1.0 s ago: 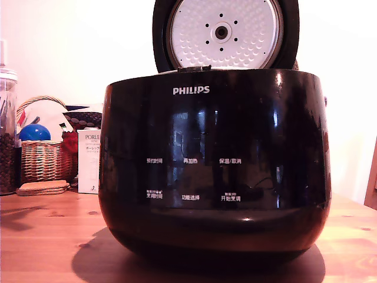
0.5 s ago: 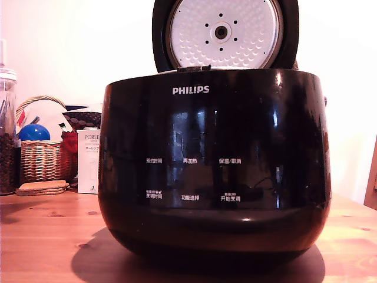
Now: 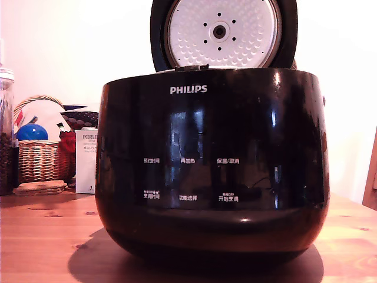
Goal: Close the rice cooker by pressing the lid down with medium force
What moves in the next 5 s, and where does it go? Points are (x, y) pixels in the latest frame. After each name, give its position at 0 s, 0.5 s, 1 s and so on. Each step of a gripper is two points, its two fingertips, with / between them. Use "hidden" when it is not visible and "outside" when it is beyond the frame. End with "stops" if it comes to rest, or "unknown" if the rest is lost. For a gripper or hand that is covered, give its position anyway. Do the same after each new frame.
black rice cooker lid: (224, 28) (224, 28) (225, 28) (227, 27) (228, 26) (228, 25) (226, 25) (223, 27) (219, 29) (217, 32) (216, 36)

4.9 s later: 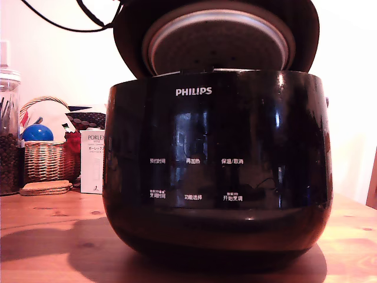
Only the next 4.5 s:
black rice cooker lid: (216, 35) (216, 40) (215, 46) (215, 48) (214, 48) stops
black robot gripper: outside outside (193, 26)/(181, 32) (198, 31)/(185, 36) (200, 31)/(186, 36) (200, 33)/(186, 38) (198, 35)/(184, 40) (185, 32)/(171, 38) (140, 27)/(126, 39) (87, 9)/(75, 40)

